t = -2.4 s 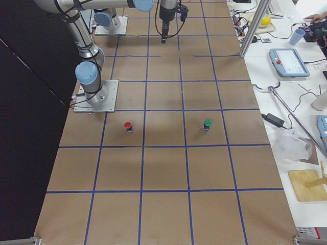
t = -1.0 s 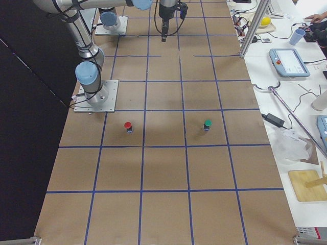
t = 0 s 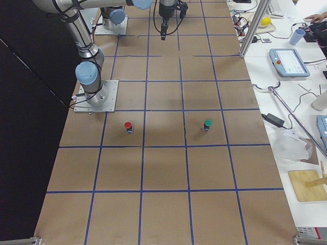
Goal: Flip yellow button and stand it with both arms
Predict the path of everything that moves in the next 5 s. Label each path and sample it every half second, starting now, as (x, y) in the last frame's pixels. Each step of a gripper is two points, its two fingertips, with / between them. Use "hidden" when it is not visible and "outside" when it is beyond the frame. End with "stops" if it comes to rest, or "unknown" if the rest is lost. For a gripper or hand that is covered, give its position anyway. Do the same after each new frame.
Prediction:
robot's left gripper: (170, 3)/(169, 8) (167, 8)/(166, 13) (167, 9)/(166, 13) (170, 9)/(169, 11) (169, 17)/(168, 17) (167, 22)/(166, 20) (167, 11)/(166, 7) (167, 6)/(165, 1) (165, 6)/(163, 1) stops
robot's right gripper: (165, 29)/(163, 40) (167, 25)/(162, 36) (167, 25)/(162, 36) (167, 26)/(161, 36) (169, 26)/(162, 36) (174, 21)/(163, 31) (178, 15)/(164, 23) (178, 11)/(163, 16) (177, 8)/(162, 13) (175, 7)/(160, 12) (175, 5)/(162, 9)

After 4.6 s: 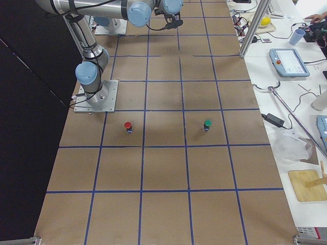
robot's left gripper: (164, 5)/(162, 1) (164, 5)/(163, 1) (164, 5)/(163, 1) (164, 5)/(163, 0) (165, 4)/outside (165, 5)/outside (165, 5)/outside (165, 5)/outside (165, 5)/(163, 0) (166, 7)/outside (172, 6)/outside
robot's right gripper: (175, 7)/(160, 12) (175, 4)/(162, 8) (175, 4)/(162, 8) (172, 9)/(157, 12) (172, 7)/(157, 11) (173, 5)/(159, 9) (171, 5)/(160, 8) (169, 5)/(162, 7) (170, 4)/(163, 6) (170, 6)/(163, 8) (173, 22)/(167, 26)

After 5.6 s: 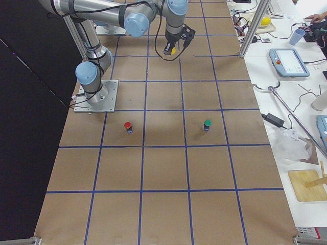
yellow push button: (171, 51) (173, 71) (176, 90) (178, 110) (178, 118) (177, 122) (175, 123) (174, 124) stops
robot's left gripper: (171, 6)/(170, 4) outside outside stops
robot's right gripper: (172, 48)/(169, 54) (179, 73)/(177, 78) (180, 94)/(179, 99) (180, 109)/(179, 114) (179, 117)/(178, 122) (178, 120)/(177, 125) (176, 120)/(175, 125) (175, 121)/(174, 126) (173, 118)/(170, 127) (173, 117)/(171, 127) (174, 114)/(171, 125)

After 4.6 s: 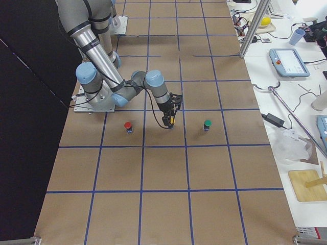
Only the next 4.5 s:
robot's right gripper: (174, 117)/(171, 127) (174, 112)/(171, 124) (177, 99)/(173, 112) (180, 70)/(176, 83) (168, 46)/(166, 57) (162, 42)/(159, 53) (160, 40)/(158, 51) (160, 36)/(159, 47) (161, 34)/(160, 44) (161, 34)/(161, 44)

